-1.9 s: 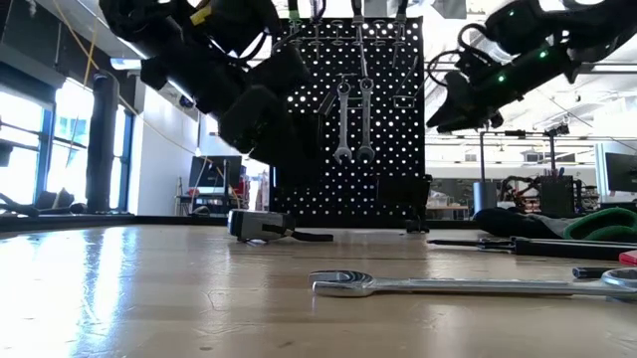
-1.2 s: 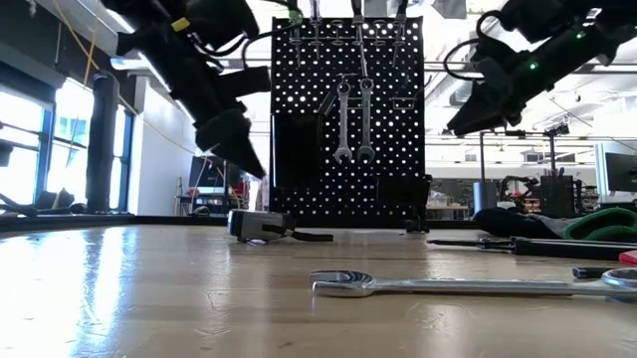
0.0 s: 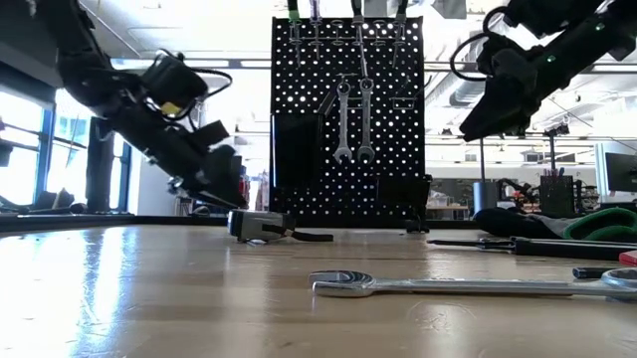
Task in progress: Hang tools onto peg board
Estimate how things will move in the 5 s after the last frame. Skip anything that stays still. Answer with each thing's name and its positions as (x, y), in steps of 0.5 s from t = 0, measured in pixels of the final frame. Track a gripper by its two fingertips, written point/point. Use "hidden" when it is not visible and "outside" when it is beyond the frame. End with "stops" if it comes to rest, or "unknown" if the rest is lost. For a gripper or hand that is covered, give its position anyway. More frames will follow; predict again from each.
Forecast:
robot's left gripper: (237, 197)/(247, 195) (241, 196)/(256, 197) (240, 202)/(254, 199) (240, 202)/(254, 199) (253, 223)/(266, 223) (264, 224)/(264, 224) (266, 190)/(270, 189) (251, 199)/(250, 201) (250, 207)/(244, 211) (248, 211)/(243, 215) (250, 210)/(252, 210)

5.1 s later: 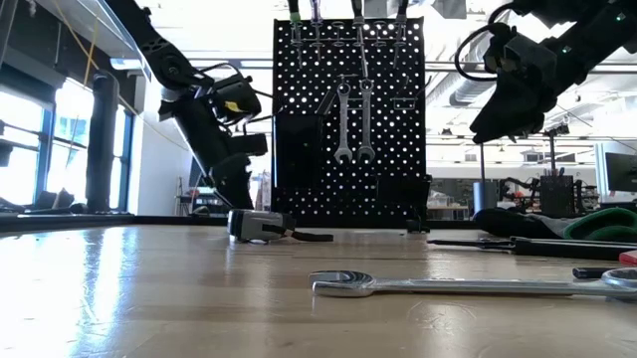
robot's left gripper: (251, 209)/(256, 209) (239, 213)/(251, 214) (234, 220)/(244, 221) (244, 220)/(247, 220) (312, 167)/(314, 165) (390, 67)/(393, 69) (419, 96)/(421, 102) (409, 111)/(410, 117) (410, 137)/(410, 145) (405, 143)/(405, 151) (404, 142)/(405, 153)
robot's right gripper: (471, 130)/(474, 140) (477, 136)/(480, 146) (475, 135)/(478, 144) (475, 135)/(478, 144) (478, 136)/(481, 146) (488, 143)/(490, 153) (504, 148)/(505, 157) (505, 145)/(506, 153) (503, 143)/(504, 151) (501, 141)/(503, 150) (499, 139)/(501, 148)

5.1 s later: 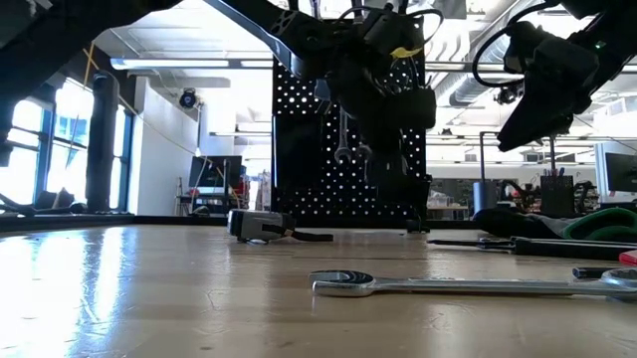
tape measure with wrist strap: (262, 226) (262, 226) (262, 226) (262, 226) (262, 226) (262, 226) (262, 226) (250, 225) (219, 223) (276, 195) (333, 168)
robot's left gripper: (405, 143)/(406, 153) (421, 127)/(422, 138) (460, 90)/(463, 101) (450, 115)/(453, 126) (360, 182)/(358, 191) (317, 170)/(316, 177) (282, 138)/(279, 134) (294, 195)/(288, 198) (288, 228)/(285, 233) (290, 230)/(290, 230) (345, 118)/(345, 118)
robot's right gripper: (499, 139)/(501, 148) (504, 138)/(504, 147) (545, 136)/(537, 150) (563, 120)/(546, 139) (529, 169)/(511, 180) (517, 185)/(499, 193) (512, 182)/(495, 189) (494, 169)/(481, 179) (480, 170)/(470, 179) (471, 165)/(463, 175) (457, 144)/(449, 156)

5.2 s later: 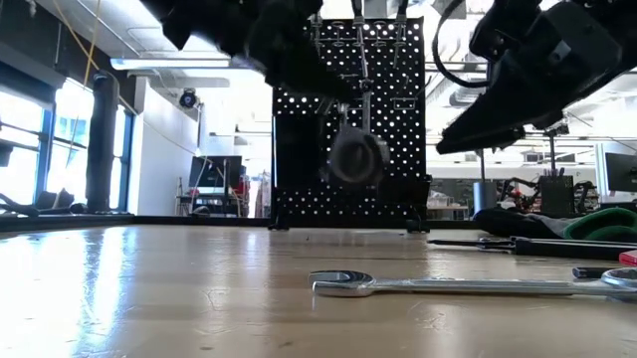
tape measure with wrist strap: (355, 157) (355, 131) (355, 105) (355, 79) (364, 77) (373, 76) (371, 91) (399, 105) (434, 119) (450, 127) (455, 130)
robot's left gripper: (359, 80)/(359, 80) (375, 41)/(375, 41) (377, 33)/(377, 33) outside outside outside outside (372, 11)/(372, 10) (354, 2)/(354, 2) (346, 13)/(346, 13) (342, 22)/(342, 22)
robot's right gripper: (444, 138)/(438, 150) (369, 126)/(370, 139) (369, 82)/(374, 93) (373, 32)/(372, 50) (366, 12)/(362, 28) (365, 14)/(364, 17) (362, 30)/(362, 30) (384, 39)/(384, 39) (422, 72)/(422, 72) (441, 91)/(441, 91) (447, 95)/(447, 95)

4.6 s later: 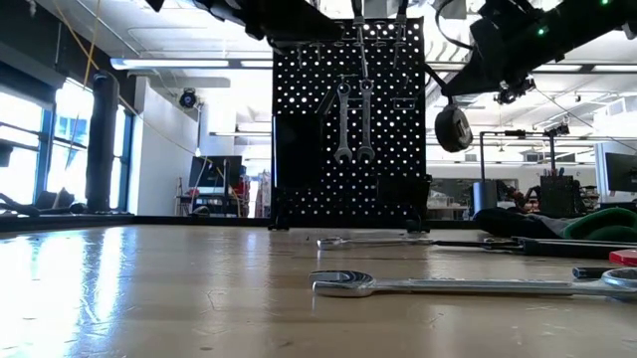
tape measure with wrist strap: (453, 128) (456, 130) (452, 139) (446, 141) (441, 144) (439, 148) (436, 152) stops
robot's left gripper: (345, 17)/(345, 16) (342, 22)/(342, 22) (342, 22)/(342, 22) (342, 22)/(342, 22) (342, 22)/(342, 22) (342, 22)/(342, 22) (341, 25)/(341, 25) (323, 82)/(323, 82) (343, 186)/(343, 186) (345, 199)/(344, 198) (351, 222)/(351, 222)
robot's right gripper: (443, 92)/(443, 92) (447, 96)/(447, 96) (445, 105)/(445, 105) (438, 106)/(438, 106) (434, 111)/(434, 111) (429, 113)/(430, 113) (427, 112)/(434, 114) (437, 112)/(445, 118) (455, 108)/(456, 119) (453, 145)/(444, 154) (427, 217)/(418, 214)

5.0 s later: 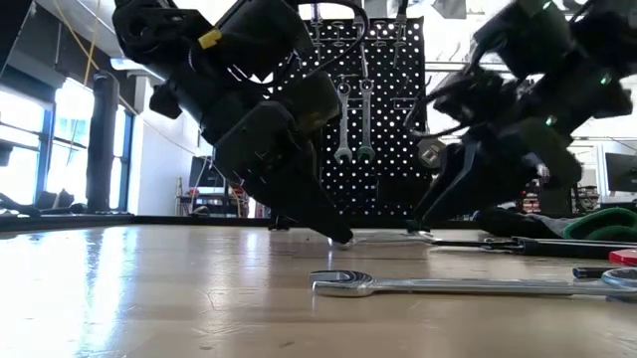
robot's left gripper: (351, 222)/(351, 222) (340, 229)/(342, 231) (335, 235)/(335, 238) (335, 235)/(334, 239) (335, 231)/(336, 235) (343, 194)/(345, 197) (348, 197)/(350, 197) (353, 212)/(354, 212) (357, 213)/(359, 214) (361, 208)/(363, 209) (360, 209)/(362, 210)
robot's right gripper: (427, 217)/(418, 214) (427, 236)/(418, 229) (419, 235)/(410, 229) (428, 247)/(417, 243) (425, 259)/(420, 256) (426, 256)/(424, 255) (424, 235)/(424, 235) (417, 223)/(413, 221) (423, 258)/(416, 254) (423, 254)/(422, 254) (403, 218)/(403, 218)

